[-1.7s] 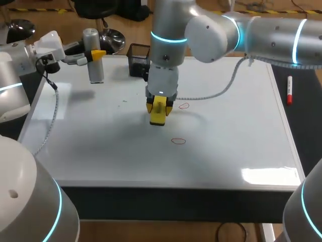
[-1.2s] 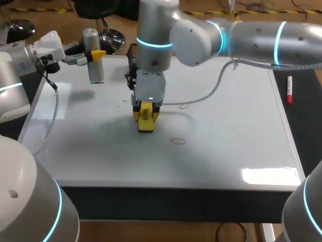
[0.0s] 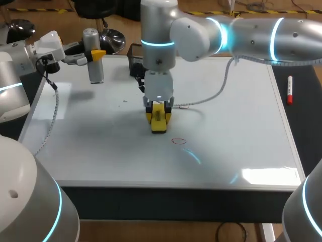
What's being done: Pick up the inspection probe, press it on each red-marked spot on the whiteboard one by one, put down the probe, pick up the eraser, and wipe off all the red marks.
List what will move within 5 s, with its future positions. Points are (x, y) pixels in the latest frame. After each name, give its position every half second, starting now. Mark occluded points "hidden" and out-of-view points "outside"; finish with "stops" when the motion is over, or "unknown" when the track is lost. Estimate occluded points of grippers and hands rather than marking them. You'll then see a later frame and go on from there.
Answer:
yellow whiteboard eraser: (158, 118) (164, 114) (178, 104) (199, 93) (228, 83) (250, 75) (253, 71) (252, 68) stops
grey cylindrical inspection probe: (94, 56) (94, 56) (94, 56) (94, 56) (94, 56) (94, 56) (94, 56) (94, 56) (94, 56) (103, 58) (125, 63)
robot's left gripper: (98, 46) (98, 46) (98, 46) (98, 46) (98, 46) (98, 46) (98, 46) (98, 46) (98, 46) (106, 49) (131, 52)
robot's right gripper: (160, 120) (166, 117) (171, 109) (201, 93) (236, 83) (253, 76) (254, 69) (253, 67) stops

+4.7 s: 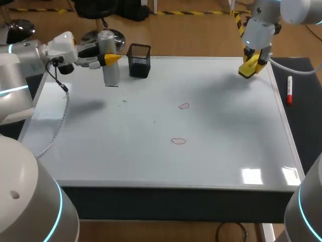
grey cylindrical inspection probe: (109, 58) (136, 66) (158, 73) (176, 79) (183, 82) (187, 83) (188, 83) (186, 82) (185, 79) (173, 69) (150, 62)
robot's left gripper: (115, 49) (143, 57) (170, 66) (186, 72) (193, 74) (195, 76) (195, 77) (193, 78) (192, 73) (182, 62) (156, 55)

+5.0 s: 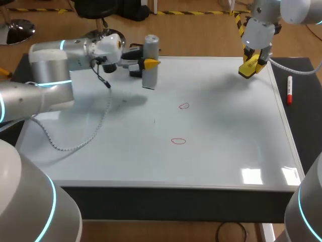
yellow whiteboard eraser: (251, 66) (251, 66) (251, 66) (251, 66) (251, 66) (230, 71) (207, 76) (193, 90) (181, 97) (178, 100) (181, 103)
grey cylindrical inspection probe: (150, 62) (125, 58) (117, 58) (108, 57) (100, 57) stops
robot's left gripper: (156, 55) (130, 50) (111, 50) (104, 49) stops
robot's right gripper: (253, 67) (253, 67) (253, 67) (253, 67) (253, 67) (233, 72) (209, 76) (193, 91) (183, 98) (178, 100) (182, 103)

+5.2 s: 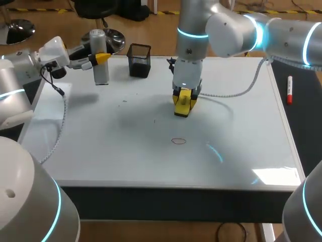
yellow whiteboard eraser: (183, 103) (193, 103) (194, 103) (182, 102) (173, 102) (178, 103) (187, 103) (198, 101) (211, 93) (224, 82) (233, 72)
robot's right gripper: (185, 104) (196, 104) (198, 103) (184, 97) (173, 102) (180, 104) (190, 105) (200, 103) (211, 97) (227, 84) (238, 71)

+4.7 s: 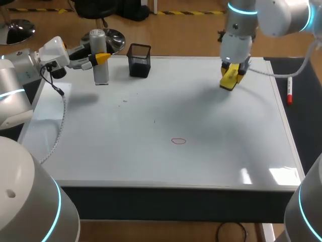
yellow whiteboard eraser: (230, 77) (236, 69) (239, 63) stops
grey cylindrical inspection probe: (100, 57) (100, 57) (100, 57) (100, 57) (105, 63) (117, 78) (136, 94) (156, 110) (172, 120) (181, 121) (183, 118)
robot's left gripper: (103, 49) (103, 49) (103, 49) (103, 49) (106, 50) (120, 68) (144, 89) (164, 105) (184, 115) (188, 114) (190, 113)
robot's right gripper: (233, 78) (240, 68) (241, 64) stops

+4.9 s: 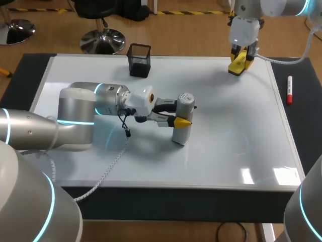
yellow whiteboard eraser: (239, 63) (239, 63) (239, 63) (239, 63) (239, 63) (239, 63) (239, 63) (239, 63) (237, 64) (227, 72) (210, 87)
grey cylindrical inspection probe: (183, 119) (181, 116) (179, 114) (178, 111) (157, 96) (137, 81) (121, 78) (110, 77) stops
robot's left gripper: (190, 113) (187, 114) (186, 114) (184, 107) (169, 92) (142, 75) (123, 69) (113, 70) stops
robot's right gripper: (241, 64) (241, 64) (241, 64) (241, 64) (241, 64) (241, 64) (241, 64) (241, 64) (241, 64) (228, 71) (211, 88)

